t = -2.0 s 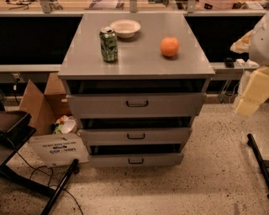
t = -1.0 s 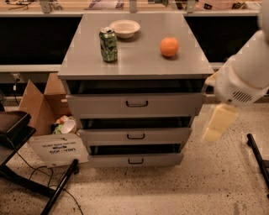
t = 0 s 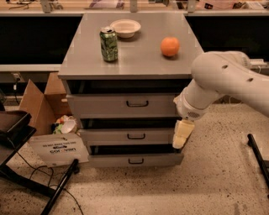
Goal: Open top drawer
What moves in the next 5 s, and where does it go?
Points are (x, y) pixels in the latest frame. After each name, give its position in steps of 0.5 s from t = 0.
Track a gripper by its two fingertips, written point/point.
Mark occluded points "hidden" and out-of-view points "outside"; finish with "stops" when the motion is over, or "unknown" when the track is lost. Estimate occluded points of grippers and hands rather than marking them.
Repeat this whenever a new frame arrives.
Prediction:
grey drawer with black handle: (137, 100) (137, 100) (137, 100) (137, 100) (137, 100) (137, 100) (137, 102) (137, 106) (137, 108) (137, 111) (137, 113)
robot gripper with yellow fingers: (177, 149)/(175, 101) (176, 140)/(173, 97) (175, 132)/(171, 92) (176, 132)/(172, 92) (176, 131)/(172, 93) (176, 129)/(173, 95) (177, 126)/(176, 100) (180, 119)/(180, 110) (181, 120)/(181, 113) (185, 124)/(184, 117) (188, 129)/(187, 122)

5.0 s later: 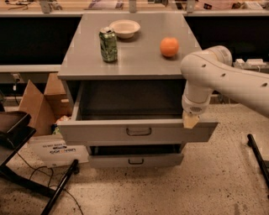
grey drawer with black handle: (137, 113) (137, 117) (138, 120) (138, 123) (140, 128) (140, 130) (139, 134) (139, 137) (140, 140) (140, 144) (140, 146)
robot gripper with yellow fingers: (188, 129)/(187, 122) (190, 135)/(189, 128) (192, 140)/(191, 134) (195, 147)/(194, 140) (200, 155)/(198, 148) (202, 162)/(200, 154) (203, 169)/(202, 162) (206, 176)/(205, 168) (209, 183)/(208, 175) (215, 189)/(213, 181) (217, 193)/(216, 185)

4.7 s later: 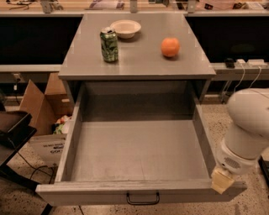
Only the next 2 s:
robot gripper with yellow fingers: (217, 192)/(215, 184) (218, 194)/(216, 185) (218, 199)/(218, 184) (219, 205)/(222, 182) (219, 211)/(225, 180)

